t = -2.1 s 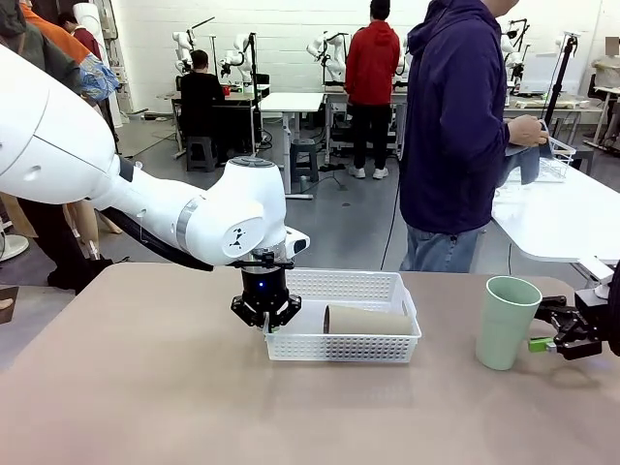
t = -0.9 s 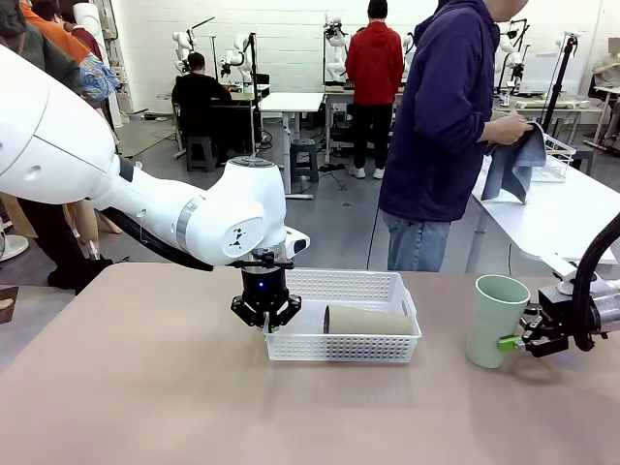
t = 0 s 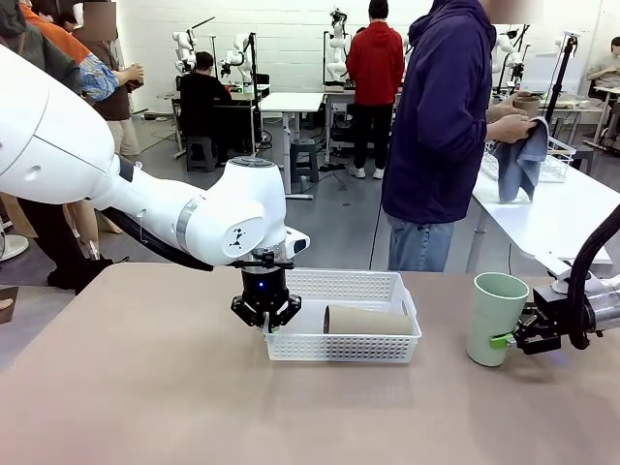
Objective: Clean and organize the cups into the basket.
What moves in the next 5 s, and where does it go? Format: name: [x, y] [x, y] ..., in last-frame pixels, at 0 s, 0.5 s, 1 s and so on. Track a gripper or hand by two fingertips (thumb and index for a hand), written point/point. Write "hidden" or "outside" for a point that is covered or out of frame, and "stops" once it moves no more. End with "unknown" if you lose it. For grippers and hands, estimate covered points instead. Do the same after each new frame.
mint green cup: [495, 319] [540, 245] [562, 192] [541, 193] [439, 185] [403, 233] [373, 252] [367, 272] [363, 286] [360, 290] [354, 295]
brown cup: [524, 115] [527, 121] [523, 126] [522, 128] hidden hidden hidden hidden hidden hidden hidden
hand on the right: [527, 118]/[538, 124] [530, 106]/[540, 112] [524, 106]/[529, 112] [521, 107]/[527, 112] outside outside outside outside outside outside outside
robot's right gripper: [477, 319]/[491, 342] [524, 233]/[539, 248] [535, 201]/[551, 214] [530, 206]/[546, 222] [443, 196]/[451, 213] [410, 242]/[412, 255] [378, 262]/[382, 273] [370, 279]/[378, 291] [366, 294]/[375, 306] [364, 295]/[376, 308] [364, 289]/[377, 303]

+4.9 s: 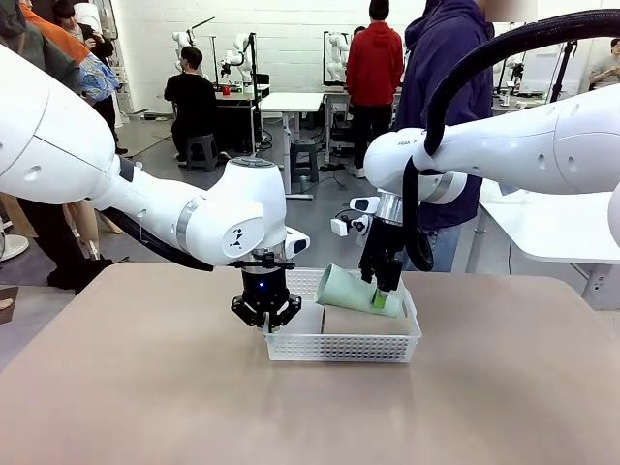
brown cup: hidden hidden hidden [517, 117] [513, 112] [510, 136] [503, 201] [495, 276] [490, 321] stops
blue cloth: [513, 157] [534, 150] [536, 145] [532, 141] [511, 151] [518, 153] [521, 151] [522, 148] [521, 145] [508, 140] [485, 148]
hand on the right: outside outside outside [523, 107]/[533, 111] [535, 105]/[549, 102] [533, 118]/[549, 124] [519, 175]/[534, 187] [502, 244]/[516, 259] [502, 244]/[516, 256] [530, 131]/[544, 145] [502, 116]/[508, 125]
hand on the left: outside outside outside [516, 104]/[534, 94] [503, 104]/[513, 96] outside outside outside [530, 125]/[536, 116] [520, 114]/[523, 112] [500, 113]/[505, 115]
robot's right gripper: [365, 292]/[377, 306] [364, 260]/[376, 275] [392, 245]/[409, 263] [524, 224]/[546, 253] [581, 247]/[595, 273] [600, 269]/[614, 298] [595, 269]/[615, 299] [597, 269]/[616, 299] [597, 269]/[616, 299] [597, 269]/[616, 299] [585, 275]/[605, 306]

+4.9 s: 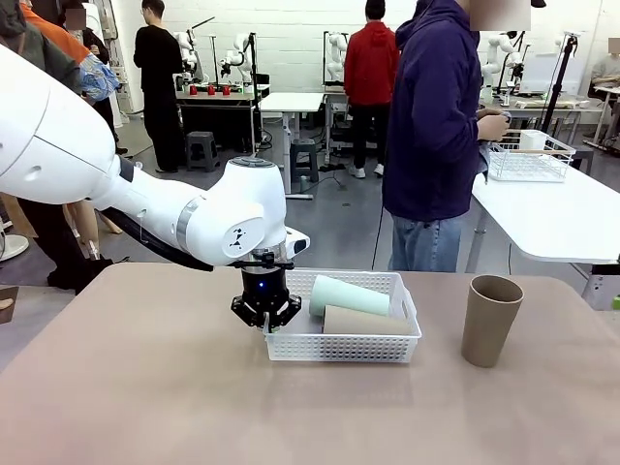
brown cup: [490, 321] [490, 321] [490, 321] [490, 321] [490, 321] [490, 321] [490, 321] [489, 324] [495, 286] [502, 248] [499, 221]
blue cloth: [486, 148] [480, 148] [494, 156] [509, 164] [523, 172] [535, 153] [540, 171] [547, 208] [550, 209] [552, 210] [555, 211]
hand on the right: [503, 116]/[510, 125] [497, 114]/[503, 123] [522, 112]/[528, 121] [548, 110]/[553, 119] [573, 108]/[578, 117] [588, 104]/[596, 113] [618, 139]/[618, 150] [577, 194]/[575, 205] outside outside outside
hand on the left: [502, 113]/[507, 115] [495, 111]/[500, 115] [504, 113]/[510, 116] [513, 115]/[519, 116] [522, 117]/[529, 116] [527, 105]/[533, 98] [556, 124]/[561, 120] outside outside outside outside
robot's right gripper: [592, 271]/[612, 302] [546, 295]/[567, 326] [529, 303]/[549, 334] [512, 314]/[533, 344] [502, 318]/[524, 347] [491, 322]/[512, 350] [476, 321]/[499, 349] [469, 325]/[486, 344] [470, 319]/[490, 343] [479, 243]/[497, 262] [484, 223]/[500, 241]

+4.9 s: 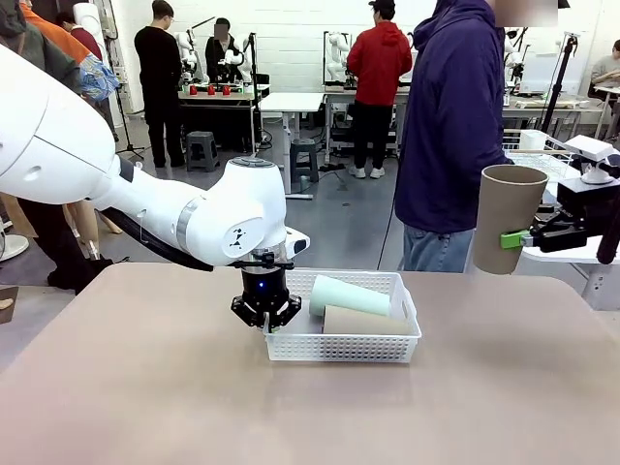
brown cup: [507, 218] [468, 232] [429, 246] [390, 260] [380, 266] [370, 271] [363, 277] [365, 281] [366, 293] stops
hand on the right: outside outside outside [575, 207]/[586, 218] [539, 215]/[544, 226] [503, 223]/[502, 234] [473, 229]/[469, 240] [471, 229]/[467, 240] [474, 231]/[470, 242] [478, 237]/[473, 249] [479, 243]/[473, 254]
robot's right gripper: [484, 222]/[501, 240] [483, 223]/[499, 241] [425, 218]/[432, 234] [392, 267]/[397, 279] [377, 284]/[383, 295] [364, 280]/[372, 294] [364, 281]/[374, 296] [365, 283]/[377, 300] [365, 281]/[376, 299] [366, 260]/[378, 279] [442, 219]/[460, 244]

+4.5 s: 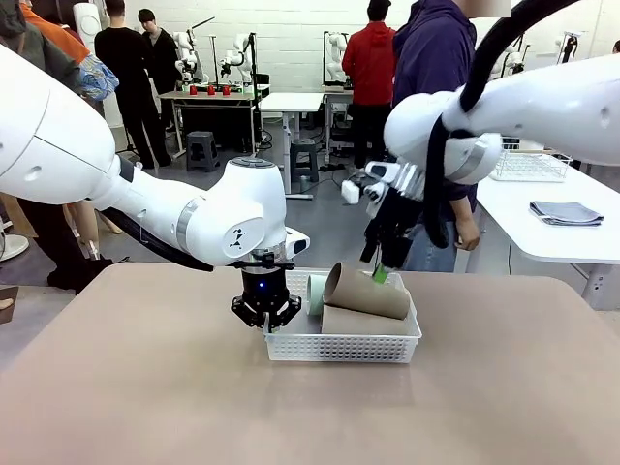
hand on the right: [478, 237]/[473, 249] [479, 243]/[473, 254] [480, 248]/[473, 259] [480, 254]/[474, 264] stops
robot's right gripper: [366, 260]/[378, 279] [442, 219]/[460, 244] [510, 249]/[534, 278] [505, 252]/[525, 280] [506, 249]/[526, 278] [506, 249]/[527, 278] [506, 249]/[527, 277] [569, 268]/[594, 258] outside outside outside

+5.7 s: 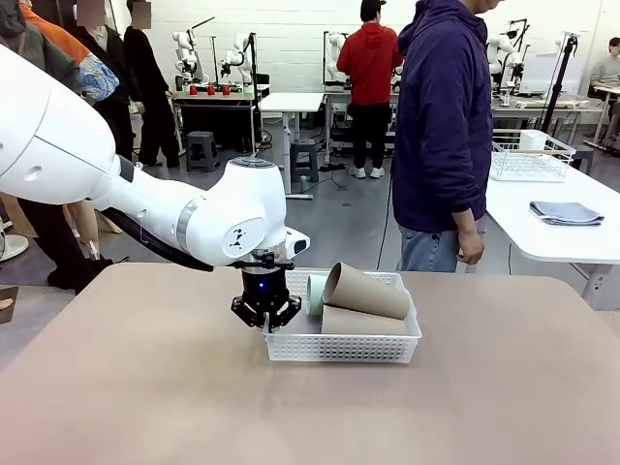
mint green cup: [347, 297] [298, 295] [216, 289] [181, 289] [170, 291] [168, 292] stops
brown cup: [366, 293] [314, 293] [230, 287] [191, 284] [178, 287] [175, 288] stops
beige cup: [362, 326] [305, 327] [216, 321] [177, 318] [163, 321] [160, 322] stops
white plastic basket: [342, 318] [285, 317] [196, 308] [157, 307] [146, 310] [143, 312] [143, 314] stops
hand on the right: [481, 253]/[475, 264] [480, 254]/[474, 264] [479, 254]/[472, 264] [477, 255]/[470, 265] [476, 256]/[469, 265] [471, 256]/[464, 265] stops
robot's left gripper: [272, 339]/[270, 339] [223, 335]/[221, 335] [119, 316]/[117, 316] [75, 324]/[73, 324] [70, 326]/[68, 326] [70, 327]/[68, 327] [87, 325]/[51, 323] [87, 322]/[53, 319] [90, 318]/[47, 315] [63, 301]/[15, 297] outside

